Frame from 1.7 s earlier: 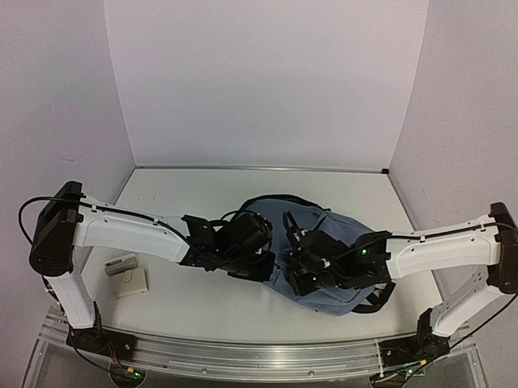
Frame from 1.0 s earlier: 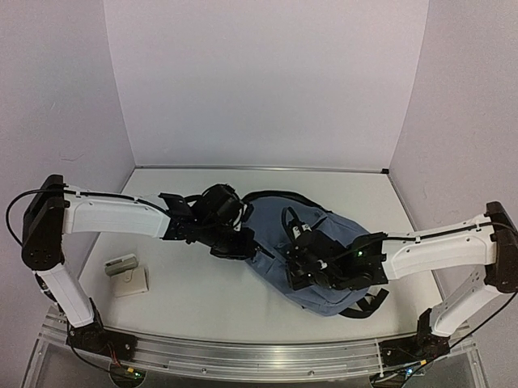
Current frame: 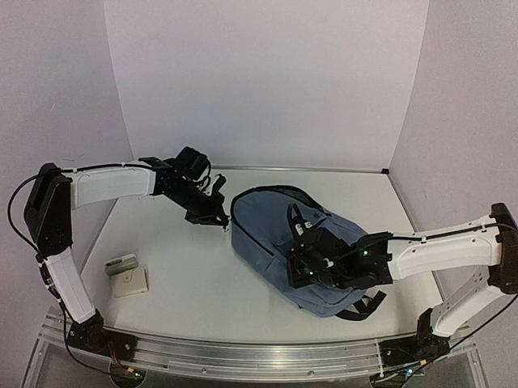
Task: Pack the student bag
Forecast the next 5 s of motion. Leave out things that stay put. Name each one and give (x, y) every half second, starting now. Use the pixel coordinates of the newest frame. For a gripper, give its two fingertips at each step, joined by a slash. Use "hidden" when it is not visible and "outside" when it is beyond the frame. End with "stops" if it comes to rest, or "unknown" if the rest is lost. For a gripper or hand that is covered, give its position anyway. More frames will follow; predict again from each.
blue backpack: (299, 250) (303, 252) (305, 254) (304, 257) (302, 261) (300, 264) (299, 264) (299, 264) (297, 265) (293, 268) (290, 272)
robot's left gripper: (226, 223)/(226, 223) (225, 225)/(225, 225) (224, 223)/(225, 223) (222, 226)/(223, 226) (223, 223)/(224, 223) (222, 231)/(223, 231) (212, 230)/(212, 230) (211, 227)/(211, 227) (206, 230)/(206, 230) (209, 236)/(209, 235) (201, 246)/(201, 246)
robot's right gripper: (290, 265)/(290, 265) (261, 256)/(287, 247) (234, 246)/(253, 237) (245, 245)/(246, 244) (257, 265)/(258, 264) (266, 272)/(266, 272) (255, 279)/(278, 265) (215, 257)/(238, 246) (227, 249)/(228, 249) (228, 263)/(229, 262) (223, 276)/(224, 275)

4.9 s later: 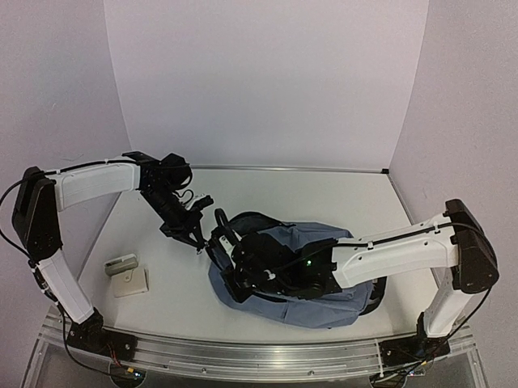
robot's left gripper: (202, 245)/(202, 245) (199, 247)/(199, 247) (200, 242)/(201, 242) (201, 202)/(222, 201) (224, 220)/(245, 221) (233, 229)/(233, 229) (247, 272)/(248, 272) (232, 250)/(255, 243) (193, 234)/(215, 221) (198, 242)/(219, 228) (198, 244)/(220, 231)
robot's right gripper: (223, 276)/(224, 275) (222, 278)/(223, 278) (226, 289)/(252, 276) (312, 234)/(346, 238) (349, 255)/(376, 268) (351, 266)/(352, 267) (304, 199)/(313, 201) (273, 173)/(293, 176) (240, 217)/(254, 220) (233, 229)/(246, 232) (235, 234)/(245, 235)

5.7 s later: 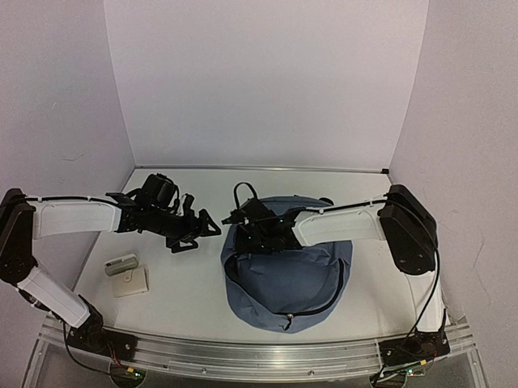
robot's left gripper: (197, 245)/(220, 232) (208, 235)/(230, 222) (219, 250)/(236, 241) (227, 259)/(231, 257) (225, 265)/(238, 260) (230, 263)/(231, 263) (235, 262)/(235, 261) (244, 269)/(244, 269) stops
robot's right gripper: (242, 243)/(243, 243) (238, 265)/(238, 265) (243, 250)/(252, 255) (241, 253)/(249, 258) (242, 250)/(248, 256) (241, 246)/(247, 252) (258, 249)/(264, 255) (255, 239)/(260, 245) (254, 246)/(262, 252) (254, 246)/(256, 248) (256, 246)/(257, 246)

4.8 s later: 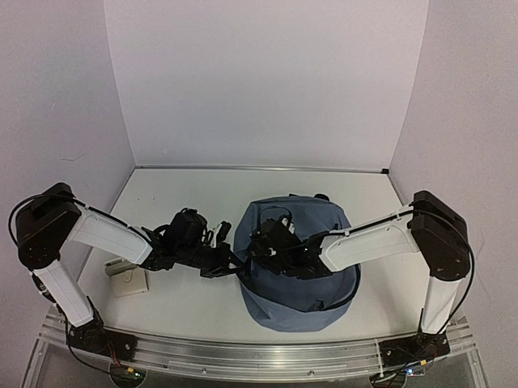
blue backpack: (296, 262) (297, 262) (297, 263) (298, 264) (298, 263) (290, 257) (285, 252) (285, 251) (285, 251) (281, 250) (275, 249)
robot's left gripper: (244, 268)/(245, 268) (236, 264)/(246, 259) (235, 237)/(257, 227) (247, 246)/(252, 244) (249, 243)/(249, 243) (239, 225)/(239, 225) (222, 214)/(239, 207) (211, 256)/(234, 247) (223, 272)/(235, 267) (223, 266)/(224, 266) (209, 256)/(209, 256)
robot's right gripper: (256, 247)/(256, 247) (256, 246)/(257, 246) (253, 254)/(253, 255) (251, 256)/(251, 256) (249, 266)/(249, 266) (256, 281)/(256, 282) (258, 285)/(258, 285) (246, 284)/(247, 284) (246, 284)/(246, 284) (252, 286)/(252, 286) (268, 285)/(269, 285)

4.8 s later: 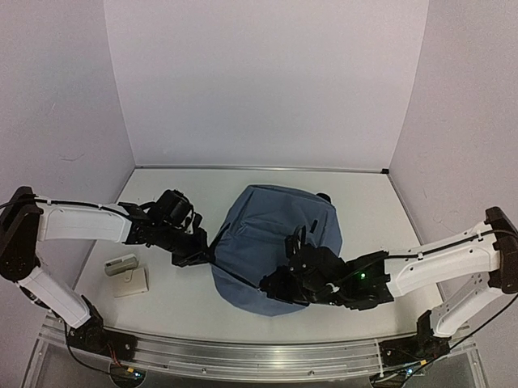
blue backpack: (278, 250) (275, 249) (274, 249) (274, 249) (274, 249) (274, 250) (269, 256) (267, 262) stops
robot's left gripper: (212, 259)/(213, 259) (209, 255)/(209, 255) (197, 256)/(217, 249) (198, 273)/(223, 259) (220, 278)/(230, 271) (222, 278)/(222, 277) (204, 244)/(204, 244) (216, 220)/(223, 216) (199, 200)/(219, 197) (207, 240)/(227, 238) (214, 246)/(234, 244)
robot's right gripper: (262, 284)/(263, 284) (273, 284)/(273, 284) (278, 245)/(311, 253) (328, 197)/(357, 207) (312, 191)/(328, 194) (312, 207)/(316, 209) (322, 238)/(322, 238) (312, 269)/(320, 272) (295, 235)/(310, 237) (273, 265)/(285, 265) (275, 268)/(275, 268)

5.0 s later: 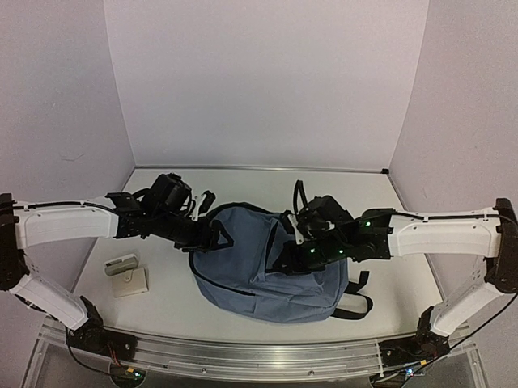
robot's left gripper: (213, 246)/(233, 244) (246, 271)/(262, 275) (257, 274)/(261, 275) (261, 274)/(261, 274) (261, 277)/(261, 277) (259, 279)/(259, 279) (251, 273)/(268, 275) (249, 243)/(272, 242) (254, 251)/(268, 250) (258, 254)/(259, 254) (257, 256)/(257, 256)
robot's right gripper: (275, 268)/(276, 268) (274, 250)/(274, 250) (276, 245)/(276, 245) (285, 232)/(286, 233) (292, 211)/(292, 211) (290, 204)/(290, 205) (280, 185)/(296, 190) (306, 176)/(326, 186) (309, 186)/(330, 195) (302, 206)/(324, 213) (267, 242)/(296, 245)

